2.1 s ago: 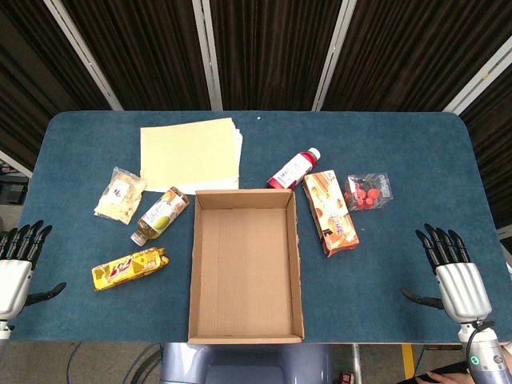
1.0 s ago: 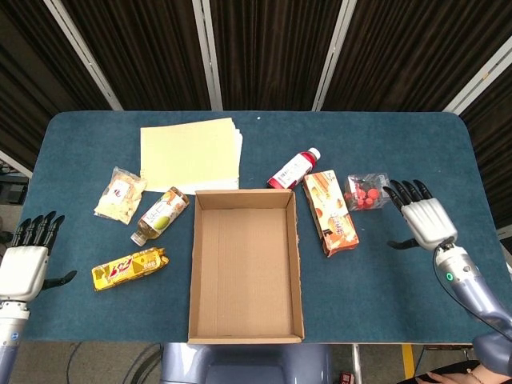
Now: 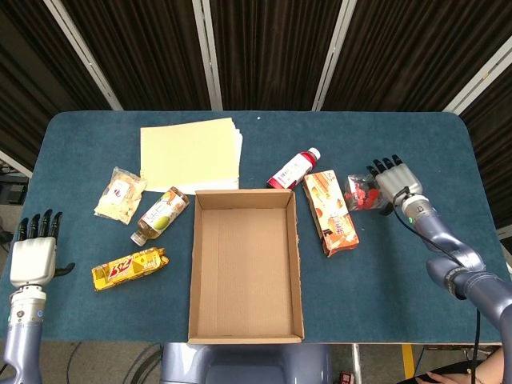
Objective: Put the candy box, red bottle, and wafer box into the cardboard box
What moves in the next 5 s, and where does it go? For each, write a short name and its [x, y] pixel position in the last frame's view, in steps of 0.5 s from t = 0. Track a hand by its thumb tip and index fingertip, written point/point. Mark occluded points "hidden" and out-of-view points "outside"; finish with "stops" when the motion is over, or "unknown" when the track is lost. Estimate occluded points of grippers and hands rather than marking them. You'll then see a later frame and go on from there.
clear plastic candy box: [368, 192] [365, 192] [350, 196] [308, 208] [253, 223] [239, 248] [235, 243] stops
left robot hand: [74, 264]/[62, 213] [74, 263]/[61, 212] [73, 263]/[57, 211] [73, 269]/[57, 214] [78, 274]/[65, 219] [80, 278]/[69, 222] [79, 277]/[68, 222] [78, 277]/[66, 222] [87, 276]/[78, 222] stops
right robot hand: [380, 212]/[368, 166] [376, 207]/[368, 168] [364, 208]/[357, 172] [328, 220]/[316, 182] [275, 234]/[257, 195] [263, 253]/[238, 203] [277, 236]/[252, 186] [310, 194]/[288, 137] [338, 170]/[331, 114] [309, 190]/[295, 140] [296, 194]/[279, 152]

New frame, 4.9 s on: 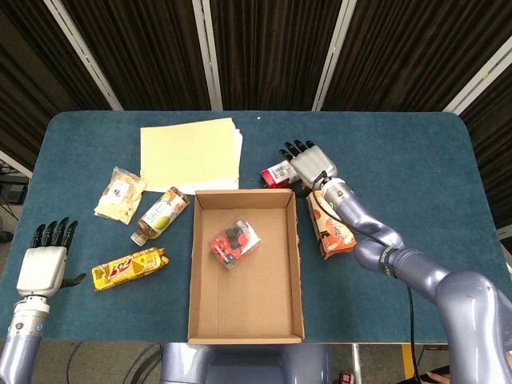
red bottle with white cap: [290, 169] [290, 169] [290, 169] [301, 175] [294, 165] [276, 168] [289, 200] [274, 244] [261, 266] [265, 272] [265, 271]
orange wafer box: [329, 214] [329, 214] [329, 214] [336, 224] stops
left robot hand: [85, 274]/[77, 222] [82, 273]/[73, 221] [80, 272]/[71, 219] [81, 272]/[71, 219] [82, 275]/[74, 222] [87, 279]/[79, 224] [90, 285]/[83, 228] [87, 286]/[80, 229] [80, 284]/[70, 227] [80, 283]/[69, 226] [87, 281]/[79, 226]
right robot hand: [297, 194]/[280, 150] [292, 191]/[276, 158] [287, 190]/[273, 162] [289, 189]/[278, 168] [283, 183]/[272, 154] [267, 191]/[253, 159] [276, 228]/[261, 192] [267, 269]/[245, 229] [261, 278]/[229, 228] [277, 242]/[252, 191] [312, 189]/[299, 131]

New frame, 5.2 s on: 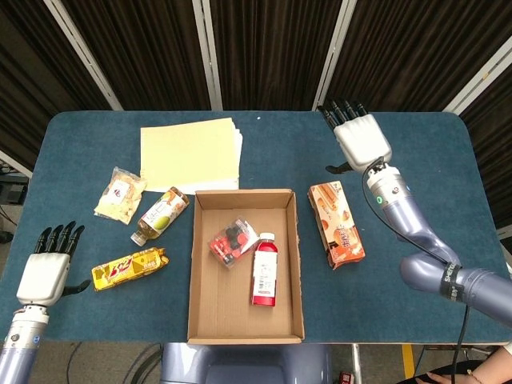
left robot hand: [90, 281]/[83, 226] [92, 278]/[87, 225] [90, 280]/[86, 226] [88, 279]/[82, 226] [92, 279]/[87, 226] [94, 279]/[90, 226] [94, 279]/[90, 227] [95, 280]/[93, 229] [97, 281]/[96, 230] stops
right robot hand: [326, 168]/[318, 107] [318, 178]/[315, 123] [301, 188]/[297, 135] [298, 190]/[294, 138] [308, 188]/[304, 137] [303, 193]/[297, 143] [306, 195]/[301, 146] [326, 192]/[322, 145] [361, 187]/[362, 138] [377, 184]/[382, 135] [368, 185]/[369, 134]

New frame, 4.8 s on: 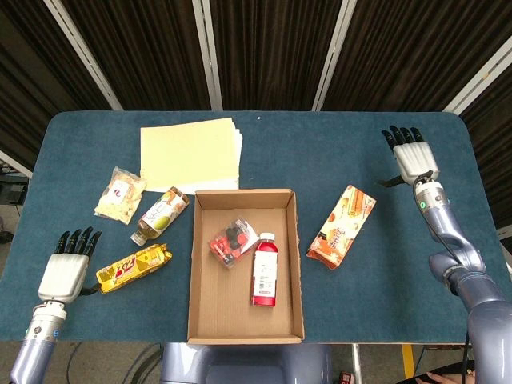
orange wafer box: [342, 227] [342, 227] [342, 227] [343, 228] [346, 231] [348, 232] stops
left robot hand: [101, 284]/[101, 232] [99, 281]/[98, 229] [97, 280]/[95, 227] [95, 281]/[93, 228] [95, 282]/[92, 229] [97, 281]/[94, 228] [96, 282]/[93, 229] [95, 288]/[91, 232] [96, 286]/[92, 232] [97, 282]/[94, 228] [96, 279]/[92, 226]
right robot hand: [378, 182]/[382, 131] [352, 189]/[349, 137] [334, 196]/[328, 146] [337, 201]/[332, 153] [358, 204]/[356, 156] [371, 200]/[371, 148] [374, 215]/[367, 160] [379, 258]/[365, 202] [371, 271]/[355, 220] [358, 263]/[340, 215] [349, 259]/[333, 216]

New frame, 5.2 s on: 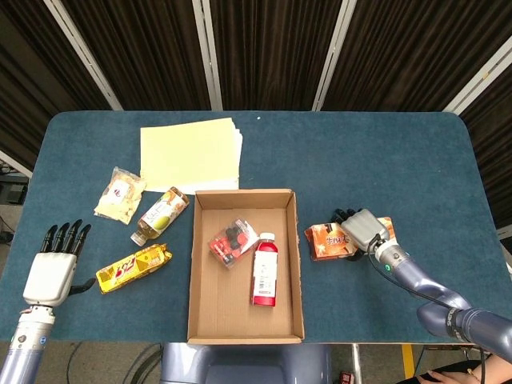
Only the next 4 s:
orange wafer box: [350, 238] [355, 232] [358, 208] [316, 205] [268, 262] [254, 279] [249, 283] stops
left robot hand: [94, 278]/[90, 225] [93, 280]/[88, 226] [93, 281]/[88, 227] [96, 284]/[92, 229] [92, 285]/[85, 229] [83, 286]/[74, 230] [80, 287]/[69, 230] [86, 286]/[76, 229] [86, 281]/[74, 225]
right robot hand: [347, 258]/[333, 218] [348, 249]/[338, 212] [352, 227]/[339, 187] [312, 227]/[294, 185] [260, 285]/[240, 248] [242, 307]/[207, 264] [252, 265]/[222, 207] [323, 220]/[319, 157] [391, 261]/[404, 203]

